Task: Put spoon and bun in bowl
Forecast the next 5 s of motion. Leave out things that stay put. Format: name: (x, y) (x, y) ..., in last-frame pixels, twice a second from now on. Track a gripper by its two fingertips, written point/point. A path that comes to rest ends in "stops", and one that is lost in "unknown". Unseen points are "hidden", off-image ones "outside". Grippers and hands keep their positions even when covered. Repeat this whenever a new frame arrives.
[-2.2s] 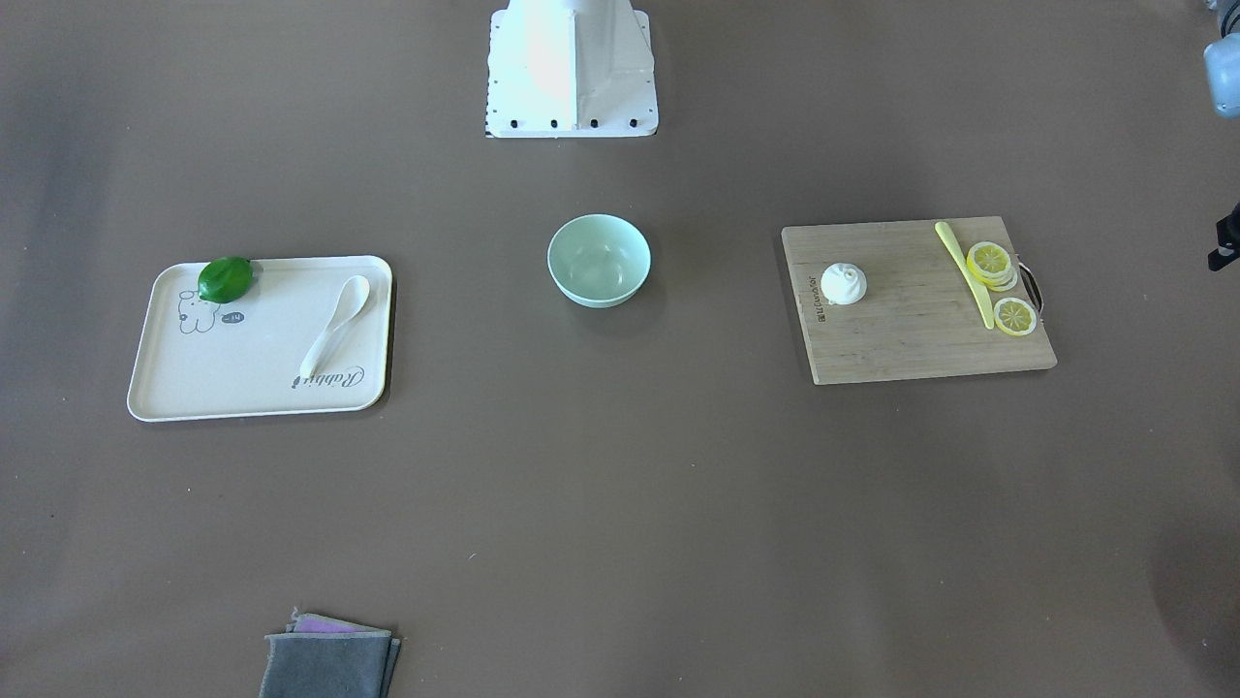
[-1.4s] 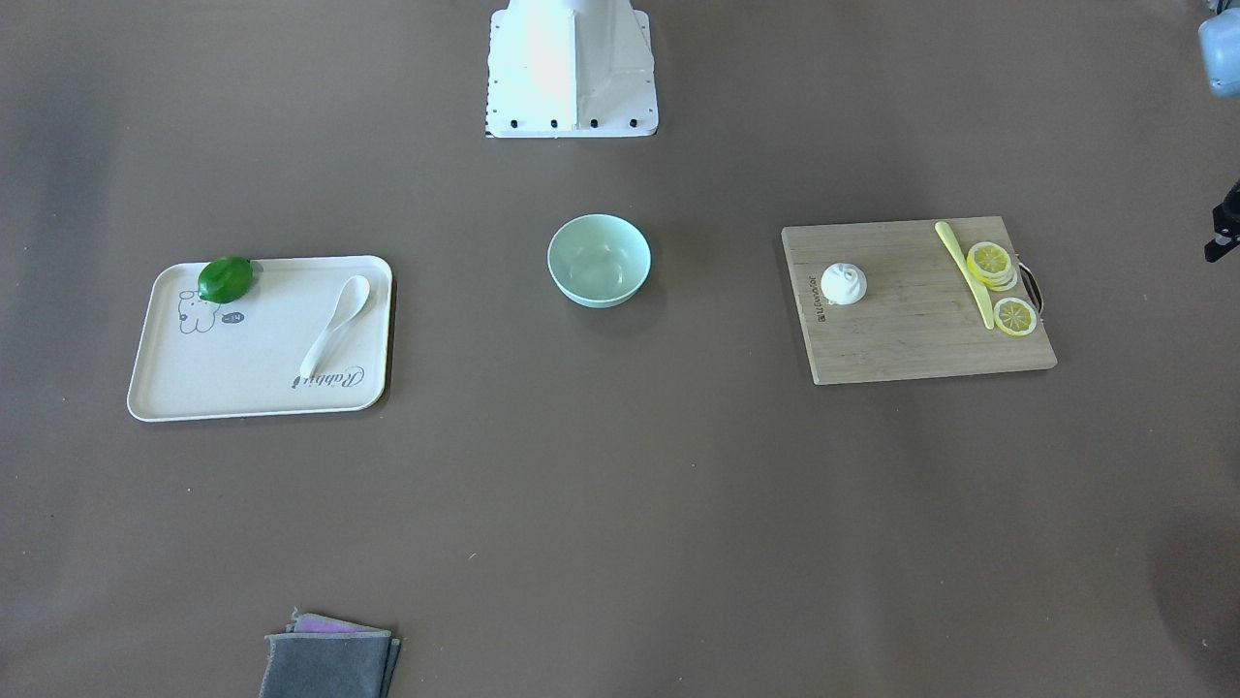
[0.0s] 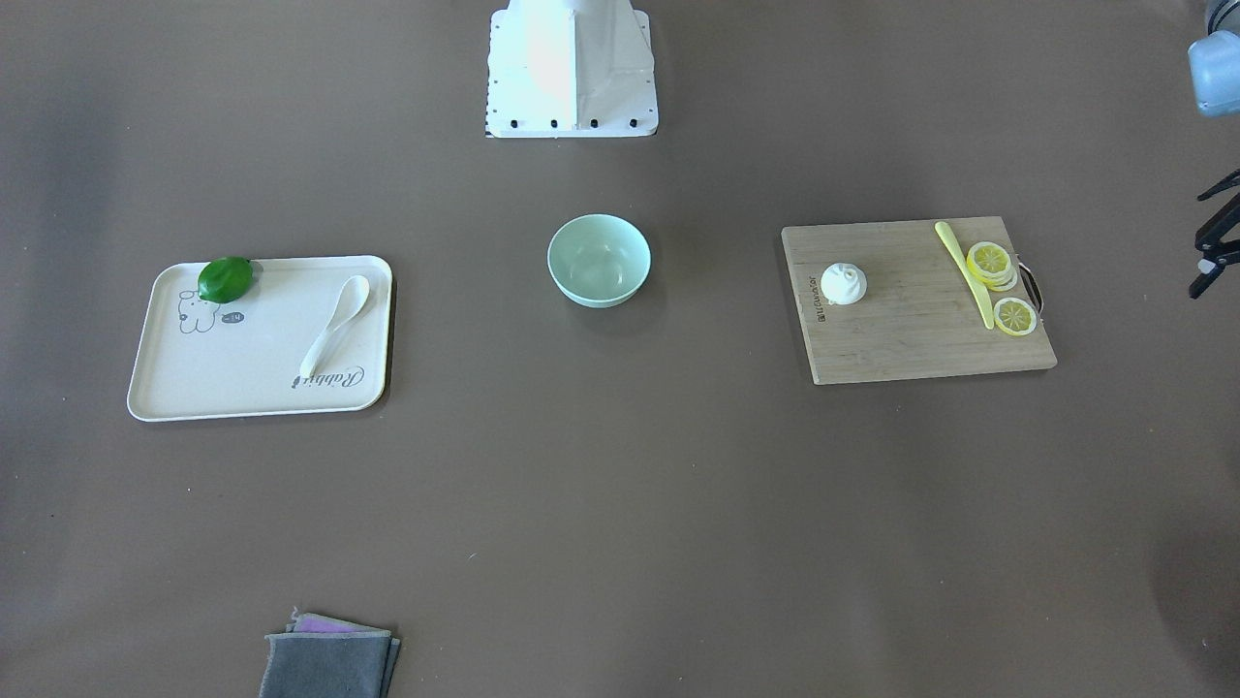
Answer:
white ceramic spoon: (337, 324) (337, 324) (337, 324) (337, 324) (337, 324) (333, 321) (393, 303) (500, 273) (564, 270) (589, 279) (589, 277)
robot's left gripper: outside/(1181, 300) (1218, 349)/(1131, 307) (1207, 350)/(1121, 308) (1204, 350)/(1119, 308) (1203, 350)/(1118, 308) (1199, 350)/(1115, 309) (1195, 351)/(1111, 310) (1190, 353)/(1107, 311) (1185, 352)/(1103, 310) (1181, 352)/(1099, 310) (1171, 349)/(1090, 309)
robot's right gripper: outside (38, 305)/outside (225, 344)/(152, 335) (311, 349)/(247, 337) (336, 352)/(281, 341) (329, 354)/(313, 351) (369, 351)/(357, 349) (486, 308)/(475, 303) (574, 293)/(564, 286) (570, 314)/(550, 300) (562, 302)/(499, 273)

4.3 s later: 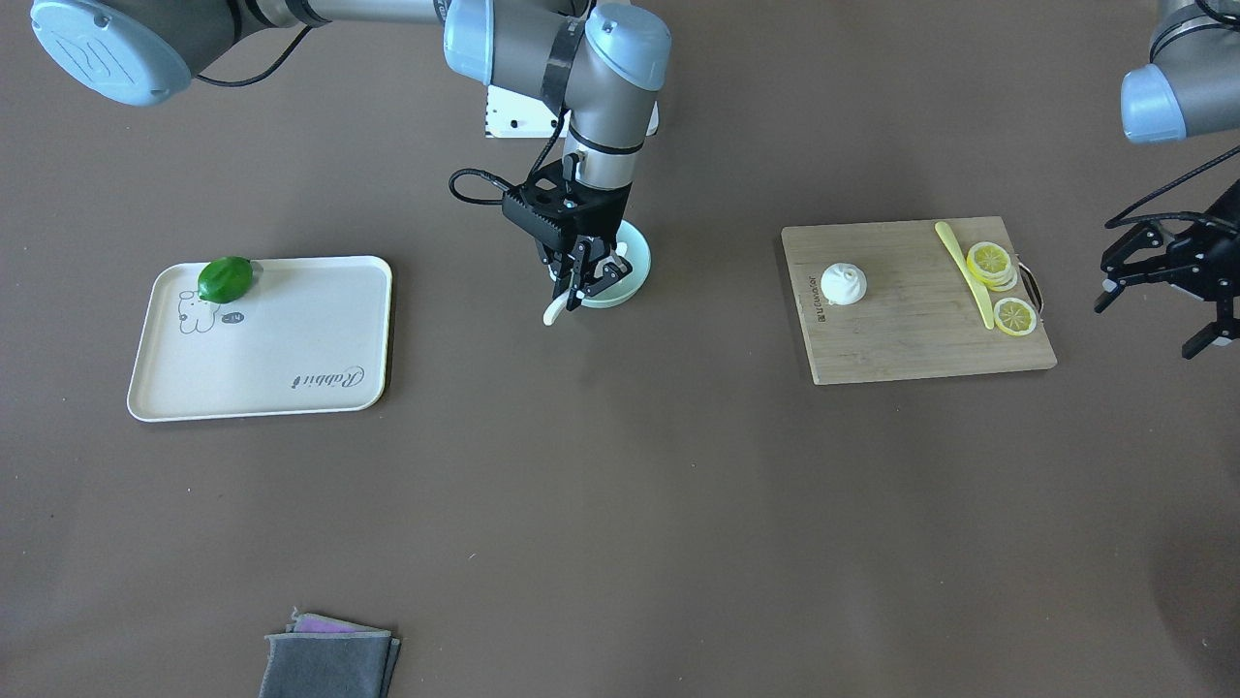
white round bun: (843, 283) (843, 283) (843, 283) (843, 283) (843, 283) (843, 283) (842, 283) (806, 290) (745, 277) (672, 253) (616, 238)
robot's left gripper: (1182, 352)/(1100, 310) (1179, 351)/(1097, 310) (1068, 336)/(998, 302) (920, 299)/(859, 272) (867, 286)/(808, 263) (882, 291)/(823, 271) (875, 297)/(821, 279) (834, 297)/(814, 289) (730, 296)/(712, 287) (641, 260)/(620, 248) (631, 246)/(597, 227)
robot's right gripper: (571, 307)/(560, 299) (577, 310)/(528, 283) (475, 303)/(404, 279) (314, 328)/(231, 316) (199, 329)/(109, 325) stops

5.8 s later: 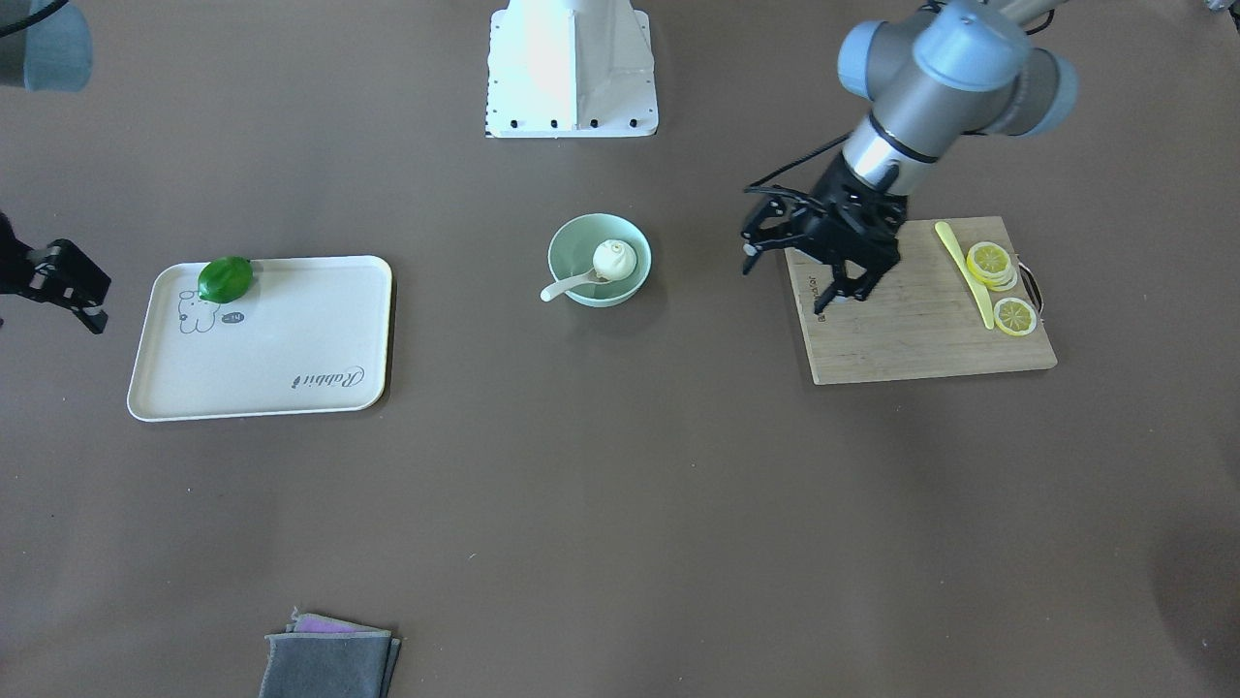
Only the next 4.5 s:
robot's left gripper: (815, 309)/(750, 272) (1079, 333)/(1002, 293) outside/(1220, 251) outside outside stops
robot's right gripper: (87, 325)/outside outside outside outside outside stops

